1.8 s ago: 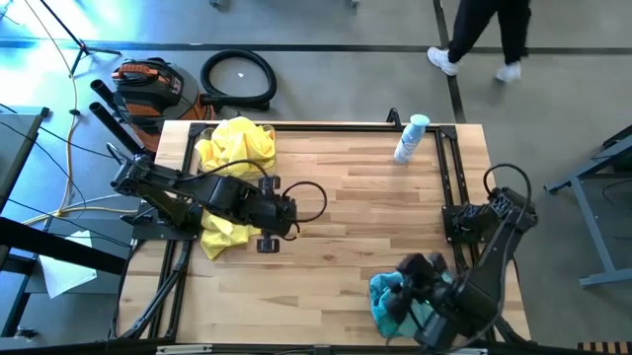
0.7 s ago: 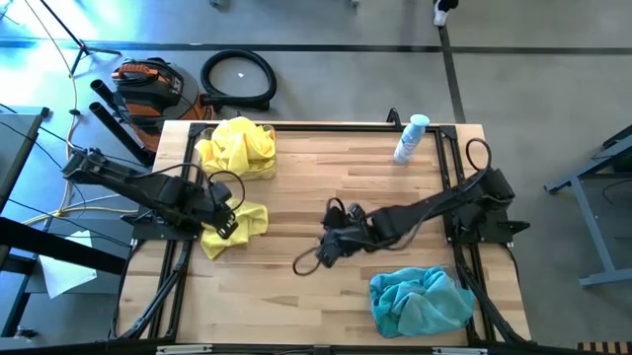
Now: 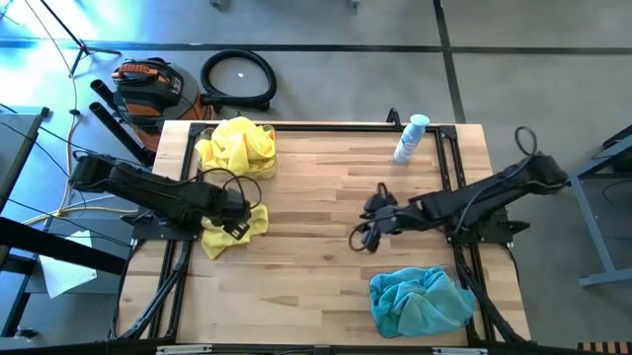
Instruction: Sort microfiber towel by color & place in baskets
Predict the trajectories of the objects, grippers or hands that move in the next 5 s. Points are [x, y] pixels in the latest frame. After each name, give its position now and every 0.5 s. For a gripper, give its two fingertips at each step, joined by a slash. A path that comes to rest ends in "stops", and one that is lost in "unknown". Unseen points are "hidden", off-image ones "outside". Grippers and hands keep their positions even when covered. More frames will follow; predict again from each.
yellow microfiber towel: [232, 229] [237, 226] [231, 197] [225, 168] [224, 151] [232, 151] [235, 152] stops
robot's left gripper: [227, 220]/[233, 224] [238, 222]/[238, 222] [234, 167]/[234, 167] [208, 130]/[208, 130] [220, 141]/[220, 141] [232, 145]/[232, 145] [233, 156]/[233, 156] [231, 153]/[235, 154] [222, 135]/[227, 135] [225, 156]/[230, 156] [224, 159]/[229, 160]
robot's right gripper: [352, 229]/[358, 219] [365, 227]/[368, 216] [366, 228]/[368, 216] [365, 223]/[368, 212] [364, 211]/[368, 201] [362, 207]/[367, 198] stops

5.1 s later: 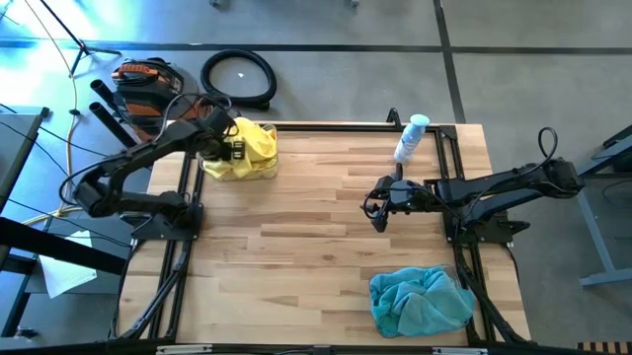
robot's left gripper: [223, 157]/[228, 157] [218, 147]/[223, 147] [256, 149]/[256, 149] [284, 183]/[284, 183] [286, 192]/[286, 192] [286, 198]/[286, 198] stops
robot's right gripper: [360, 207]/[365, 197] [360, 207]/[365, 197] [362, 206]/[367, 196] [363, 209]/[365, 202] [360, 204]/[361, 202] [366, 208]/[366, 206] [385, 216]/[385, 214] [395, 210]/[395, 208] [397, 211]/[397, 209] [393, 216]/[393, 215] [393, 216]/[393, 214]

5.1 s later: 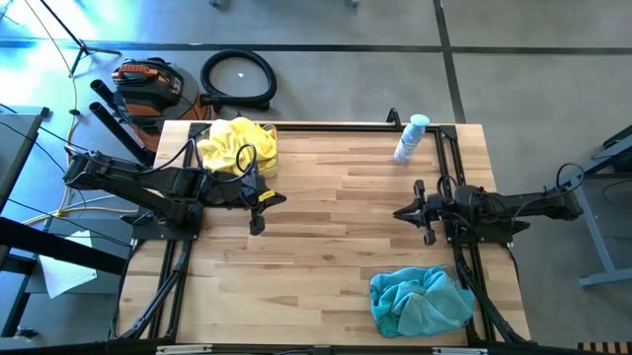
robot's left gripper: [286, 199]/[286, 199] [287, 201]/[287, 201] [290, 205]/[290, 205] [271, 213]/[271, 213] [250, 208]/[250, 208] [248, 204]/[248, 204] stops

